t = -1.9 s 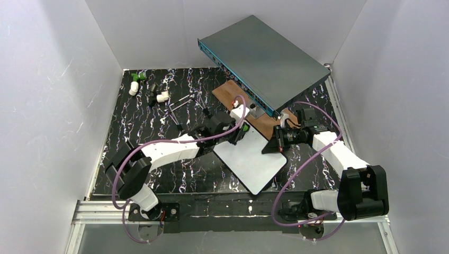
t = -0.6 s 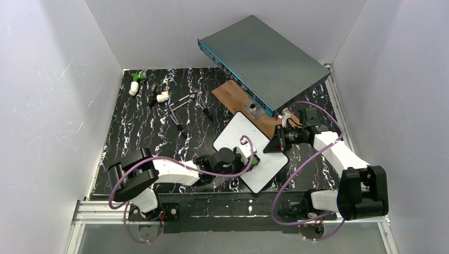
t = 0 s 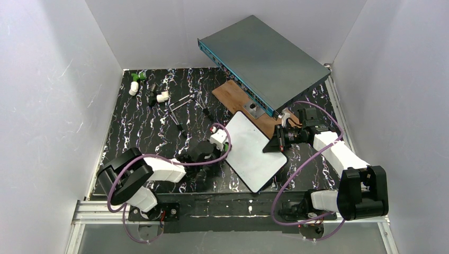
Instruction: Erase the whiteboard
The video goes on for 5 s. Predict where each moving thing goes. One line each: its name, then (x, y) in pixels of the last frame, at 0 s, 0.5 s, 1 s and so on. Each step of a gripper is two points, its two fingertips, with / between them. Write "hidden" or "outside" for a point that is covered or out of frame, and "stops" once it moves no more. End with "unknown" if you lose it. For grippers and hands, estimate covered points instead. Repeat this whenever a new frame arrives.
small whiteboard: (250, 152) (250, 152) (250, 154) (250, 155) (250, 155) (250, 155) (250, 159) (249, 163) (248, 166) stops
green bone-shaped eraser: (224, 148) (237, 158) (224, 165) (201, 167) hidden (194, 171) stops
robot's left gripper: (225, 151)/(226, 152) (250, 162)/(251, 163) (219, 157)/(221, 158) (195, 170)/(207, 171) (194, 167)/(211, 170) (192, 166)/(209, 168) (204, 138)/(217, 143) (219, 138)/(224, 146) (229, 153)/(229, 157) (228, 154)/(228, 158) (224, 154)/(225, 155)
robot's right gripper: (263, 150)/(263, 150) (264, 149)/(264, 149) (263, 152)/(263, 152) (263, 152)/(263, 152) (263, 152)/(263, 152) (263, 152)/(263, 152) (264, 157)/(264, 157) (265, 162)/(265, 162) (265, 163)/(265, 163) (264, 163)/(264, 163) (264, 165)/(264, 158)

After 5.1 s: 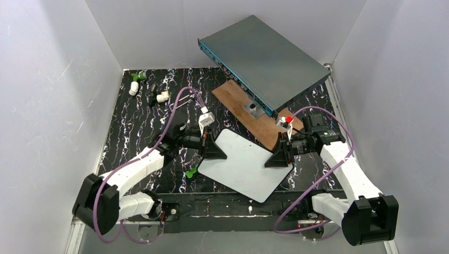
small whiteboard: (245, 166) (227, 162) (212, 135) (196, 108) (187, 92) (187, 94) (187, 95) (187, 98) (187, 100) (184, 99) (180, 98)
robot's left gripper: (227, 155)/(227, 156) (209, 157)/(210, 157) (188, 133)/(189, 133) (174, 100)/(174, 100) (174, 91)/(174, 92) (175, 95)/(175, 95) (172, 96)/(172, 96) (173, 105)/(174, 105) (172, 109)/(173, 110) (164, 108)/(171, 111) (159, 106)/(169, 109)
robot's right gripper: (264, 164)/(264, 160) (270, 157)/(272, 147) stops

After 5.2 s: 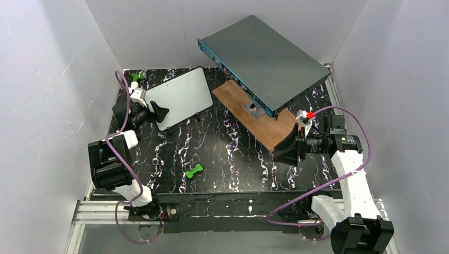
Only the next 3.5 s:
robot's left gripper: (157, 106)/(168, 109) (149, 107)/(160, 108) (119, 101)/(136, 94) (145, 117)/(160, 108) (145, 127)/(165, 123) (143, 138)/(165, 135) (148, 140)/(169, 138) (152, 140)/(172, 139)
robot's right gripper: (273, 157)/(274, 147) (273, 158)/(274, 147) (273, 158)/(275, 147) (290, 144)/(306, 134) (309, 131)/(331, 130) (302, 133)/(322, 131) stops

